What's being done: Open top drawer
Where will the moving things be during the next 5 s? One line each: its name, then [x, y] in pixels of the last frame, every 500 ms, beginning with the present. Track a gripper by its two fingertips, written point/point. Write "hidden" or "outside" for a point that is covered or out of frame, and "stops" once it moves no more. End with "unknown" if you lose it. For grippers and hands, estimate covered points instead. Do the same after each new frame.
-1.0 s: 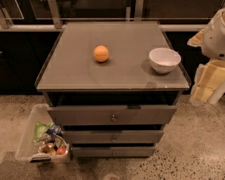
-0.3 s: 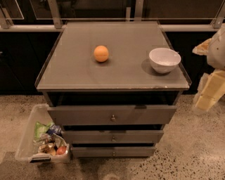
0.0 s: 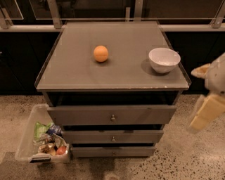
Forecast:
robot gripper: [191, 73]/[191, 131] [175, 101]/[174, 151] [169, 107]/[168, 153] [167, 106]/[165, 150] [160, 100]/[156, 141] [155, 96]/[150, 135] [157, 99]/[150, 137] [157, 100]/[150, 136] [154, 92]/[148, 127] [157, 97]/[150, 132] [158, 99]/[151, 134]

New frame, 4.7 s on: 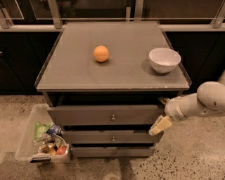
gray top drawer: [112, 107] [112, 108] [112, 109] [112, 109] [112, 111] [112, 112] [112, 113] [112, 113] [112, 114] [112, 115] [112, 117]
robot gripper: [158, 98]/[150, 133] [159, 100]/[151, 135] [159, 101]/[152, 137] [159, 103]/[152, 138] [156, 104]/[151, 138] [153, 105]/[149, 139] [153, 107]/[150, 140] [154, 108]/[150, 142] [154, 110]/[151, 143] [155, 112]/[153, 145] [158, 115]/[155, 149]

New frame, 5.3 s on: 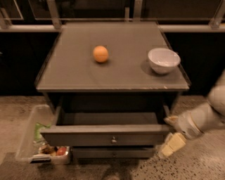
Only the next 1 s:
robot gripper: [164, 120]/[161, 156] [167, 120]/[163, 159] [179, 121]/[173, 167]

